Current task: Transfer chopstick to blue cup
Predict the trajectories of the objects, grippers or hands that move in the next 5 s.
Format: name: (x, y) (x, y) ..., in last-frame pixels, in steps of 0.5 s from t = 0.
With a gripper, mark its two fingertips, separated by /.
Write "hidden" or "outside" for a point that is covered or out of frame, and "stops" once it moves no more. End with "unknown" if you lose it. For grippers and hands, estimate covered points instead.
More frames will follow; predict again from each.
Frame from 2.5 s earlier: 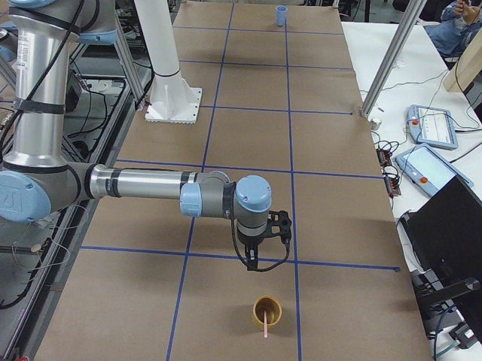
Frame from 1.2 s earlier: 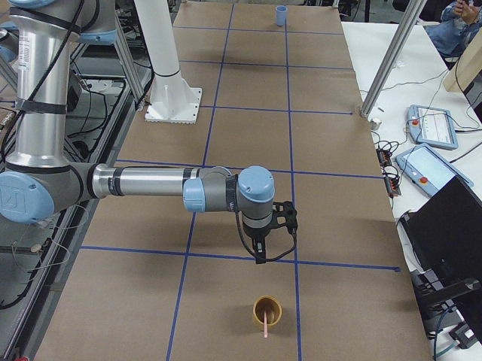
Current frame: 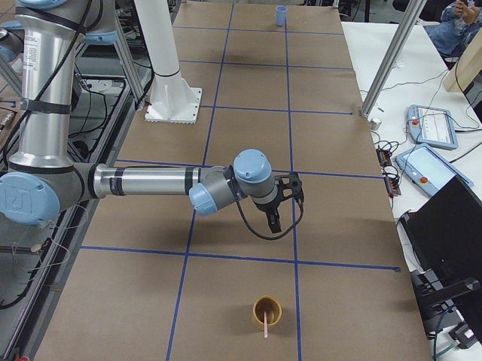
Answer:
blue cup: (281, 16) (281, 16) (281, 16) (281, 16) (281, 16) (283, 16) (284, 19) (283, 34) (280, 51) (269, 74) (260, 91)
robot's left gripper: outside/(278, 1) outside/(279, 6) (282, 3)/(278, 10) (281, 12)/(276, 19) (279, 17)/(275, 23) (278, 21)/(277, 21) (283, 18)/(283, 18) (284, 26)/(284, 26) (281, 53)/(281, 53) (269, 79)/(269, 79) (259, 96)/(259, 97)

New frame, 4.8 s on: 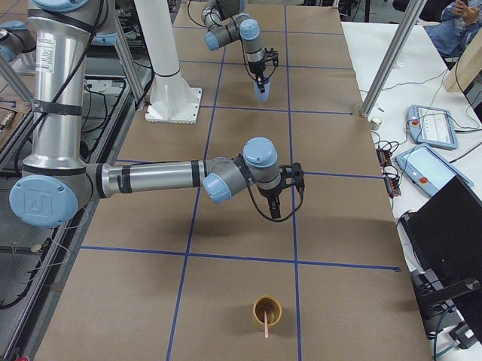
blue cup: (262, 89) (255, 96) stops
robot's left gripper: (263, 93)/(263, 93) (254, 100)/(254, 101) (254, 103)/(254, 103) (254, 103)/(254, 104) (256, 93)/(255, 101) (268, 64)/(265, 74) (294, 27)/(288, 36) (295, 3)/(291, 12) outside outside outside
robot's right gripper: (274, 191)/(278, 214) (273, 192)/(277, 215) (274, 192)/(277, 214) (275, 191)/(278, 214) (276, 190)/(279, 213) (276, 192)/(279, 215) (276, 198)/(279, 221) (275, 205)/(280, 229) (267, 222)/(275, 247) (259, 233)/(268, 259) (256, 242)/(270, 267)

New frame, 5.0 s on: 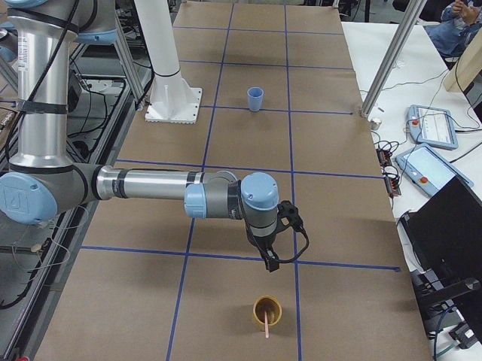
pink chopstick: (266, 324) (266, 324) (266, 324) (266, 324) (268, 324) (271, 324) (273, 324) (273, 322) (268, 321) (264, 320) (269, 312)
tan bamboo cup: (267, 313) (267, 313) (267, 313) (267, 313) (271, 314) (277, 315) (281, 315) stops
robot's right gripper: (256, 241)/(269, 266) (254, 274)/(277, 295) (258, 299)/(285, 317) (263, 316)/(286, 330) (262, 324)/(279, 334) (266, 333)/(270, 335) (267, 331)/(271, 333) (270, 329)/(272, 330) (269, 325)/(272, 326) (253, 326)/(256, 328) (244, 331)/(247, 334)

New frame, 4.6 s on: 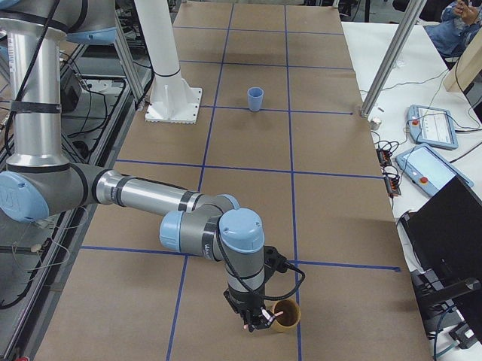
pink chopstick: (264, 320) (270, 311) (277, 299) (289, 244) (301, 189) (296, 151) (279, 125) (262, 99) (254, 88) stops
robot's right gripper: (251, 326)/(254, 328) (244, 330)/(246, 333) (261, 306)/(264, 308) (290, 261)/(293, 263) (306, 201)/(309, 201) (293, 145)/(296, 146) (270, 107)/(272, 108) (254, 91)/(256, 92) (246, 88)/(248, 88) stops

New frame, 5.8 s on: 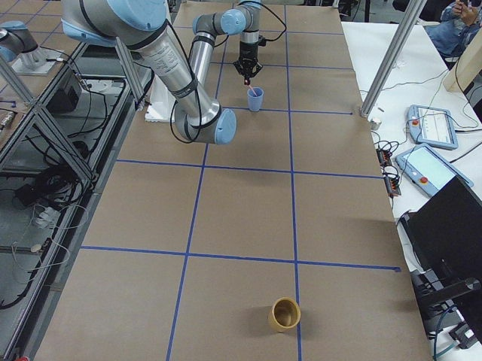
robot's right gripper: (246, 86)/(247, 87) (248, 83)/(250, 83) (244, 82)/(255, 84) (243, 74)/(258, 75) (263, 73)/(280, 76) (294, 99)/(313, 106) (307, 141)/(326, 152) (304, 192)/(318, 212) (271, 242)/(277, 268) (260, 254)/(263, 282) (261, 251)/(264, 279)

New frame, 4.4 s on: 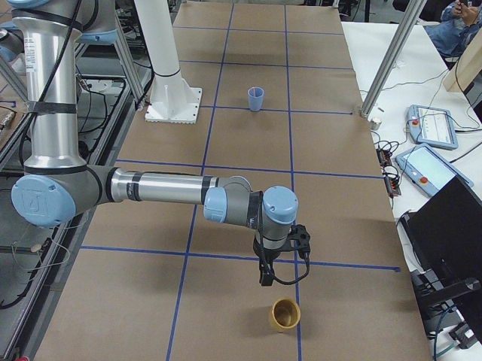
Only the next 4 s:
robot's right gripper: (260, 254)/(263, 282) (261, 252)/(264, 280) (262, 246)/(266, 273) (259, 246)/(264, 273) (252, 246)/(256, 273) (252, 240)/(256, 267) (248, 241)/(252, 267) stops

